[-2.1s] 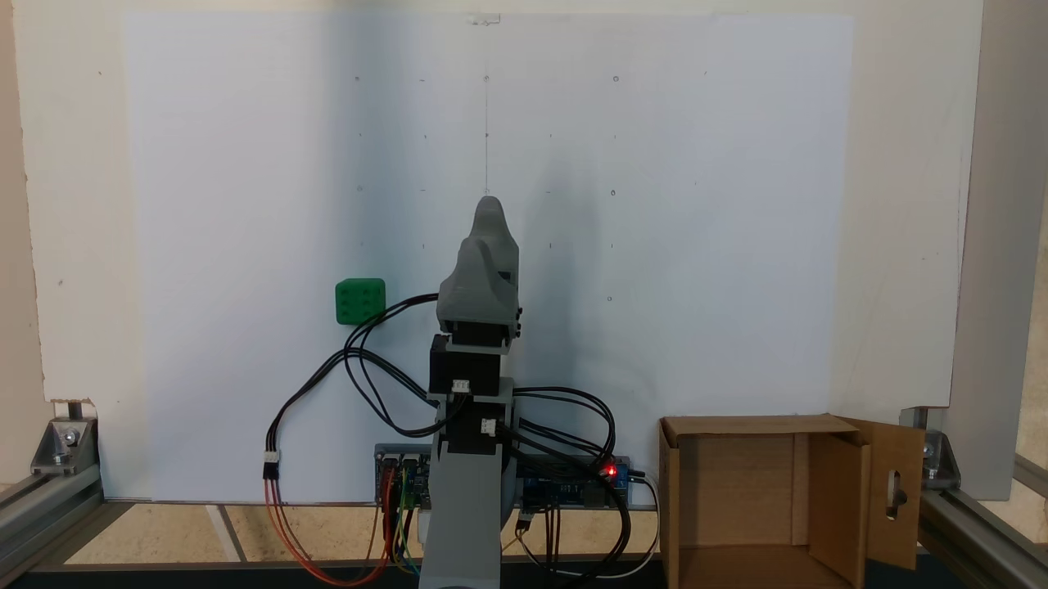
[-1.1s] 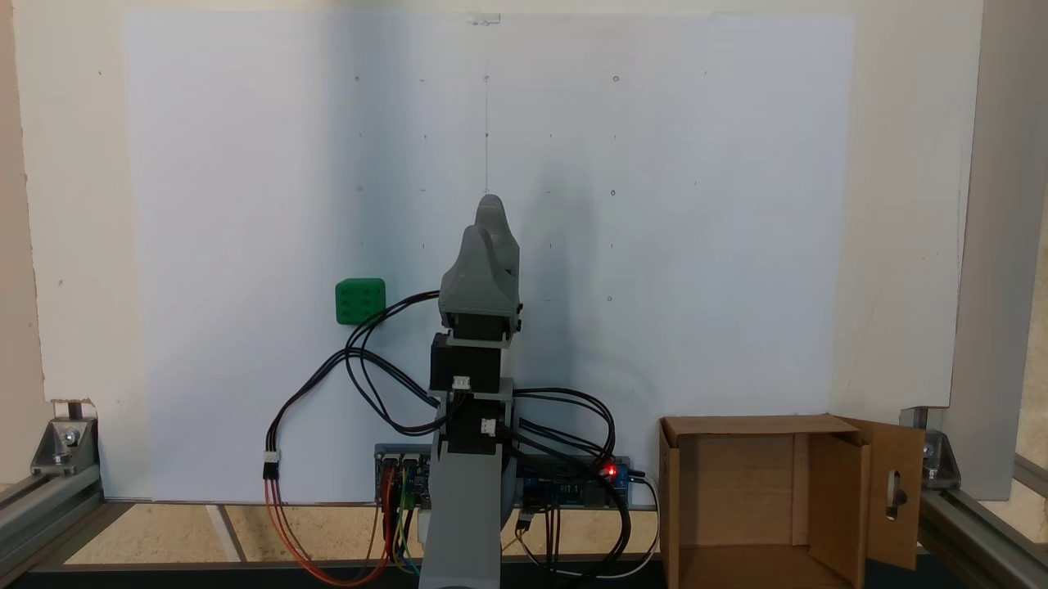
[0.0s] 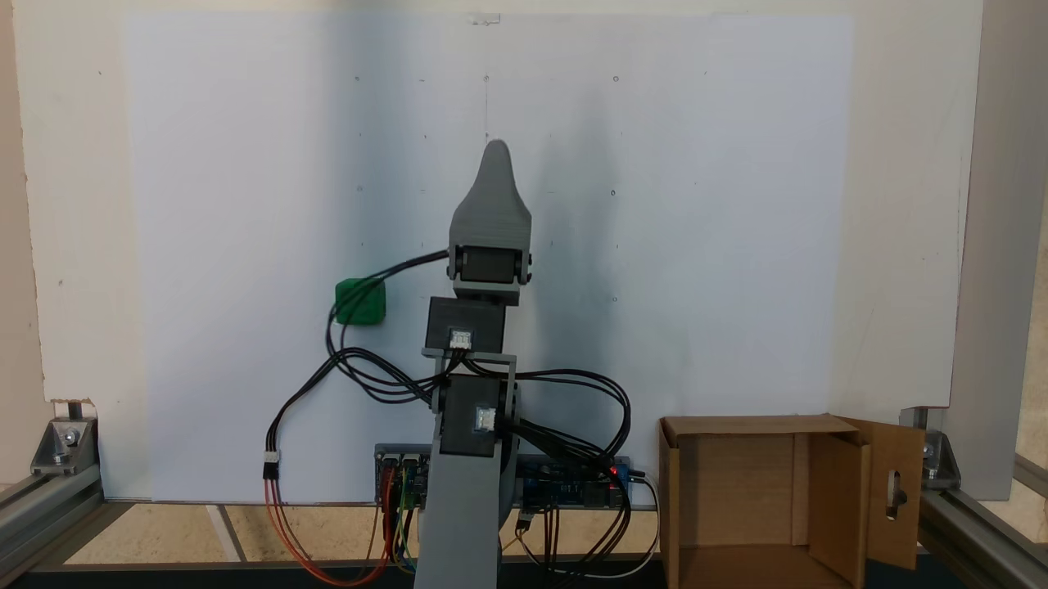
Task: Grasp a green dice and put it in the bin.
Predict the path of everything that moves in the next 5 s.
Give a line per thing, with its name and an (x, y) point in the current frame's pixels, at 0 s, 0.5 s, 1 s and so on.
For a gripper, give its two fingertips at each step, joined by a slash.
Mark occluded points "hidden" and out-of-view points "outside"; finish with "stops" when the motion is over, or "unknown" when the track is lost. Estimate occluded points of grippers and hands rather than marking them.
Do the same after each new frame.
grey robot gripper: (498, 142)/(495, 167) (445, 193)/(443, 236) (391, 243)/(391, 306) (355, 256)/(354, 331) (347, 244)/(346, 327) (343, 238)/(343, 323) (341, 239)/(340, 324) (344, 250)/(340, 329) (348, 259)/(342, 334) (352, 256)/(346, 334) (355, 254)/(350, 333)

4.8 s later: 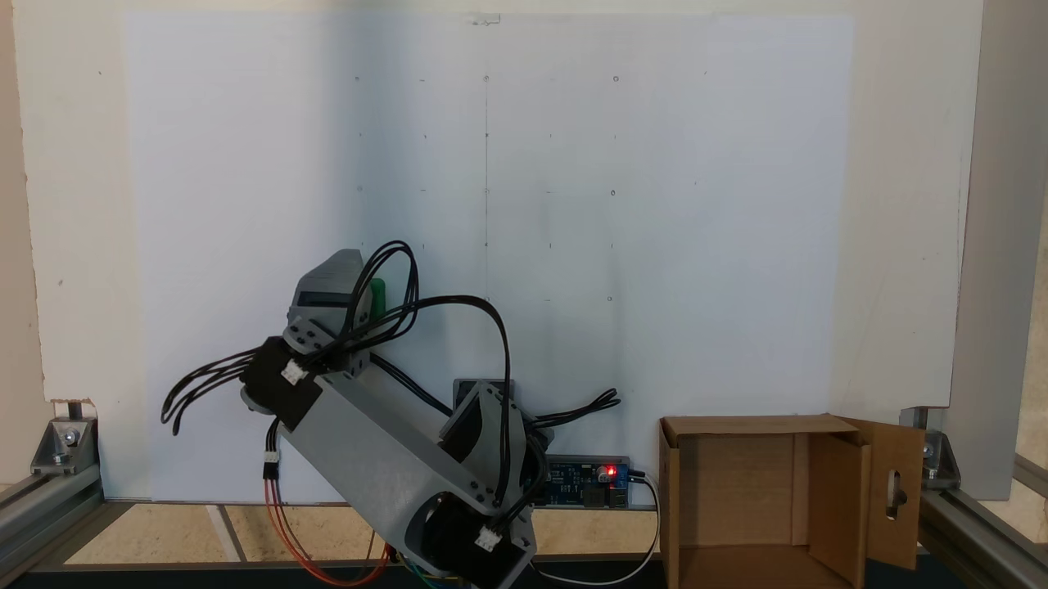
green dice: (360, 301) (360, 301) (360, 301) hidden hidden hidden hidden hidden hidden (755, 490) (783, 496)
grey robot gripper: (354, 254)/(349, 334) (357, 254)/(351, 332) (361, 254)/(353, 329) (363, 259)/(355, 327) (362, 261)/(353, 322) (358, 256)/(348, 312) (354, 251)/(343, 302) (454, 308)/(434, 348) (624, 407)/(590, 432) (774, 494)/(714, 499) (878, 510)/(770, 504)

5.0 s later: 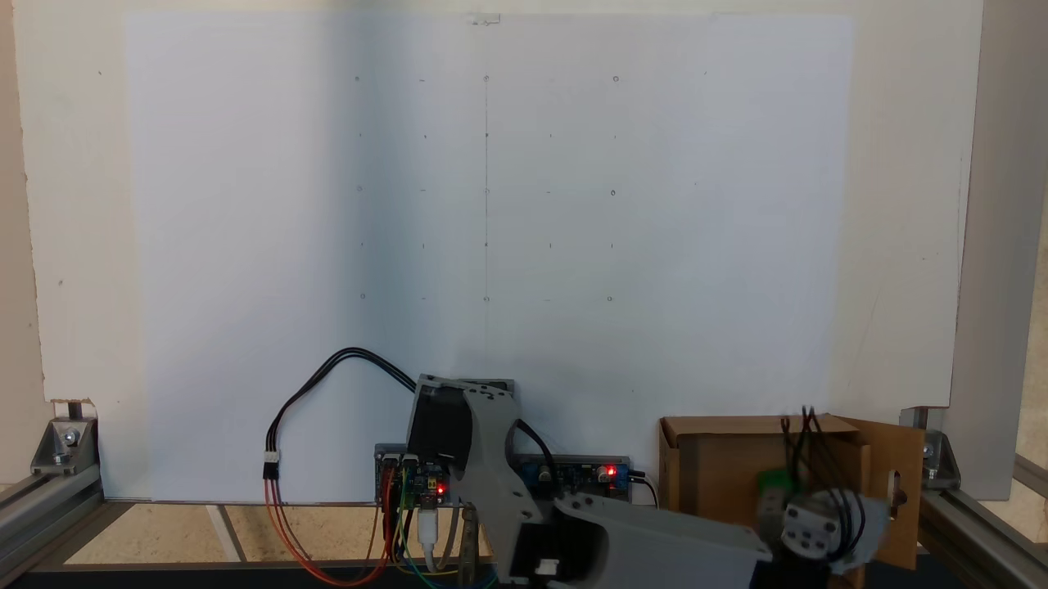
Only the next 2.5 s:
grey robot gripper: (878, 510)/(770, 504) (794, 211)/(781, 239) (457, 162)/(460, 178) (462, 184)/(470, 185) (467, 206)/(480, 191) (472, 224)/(488, 196)

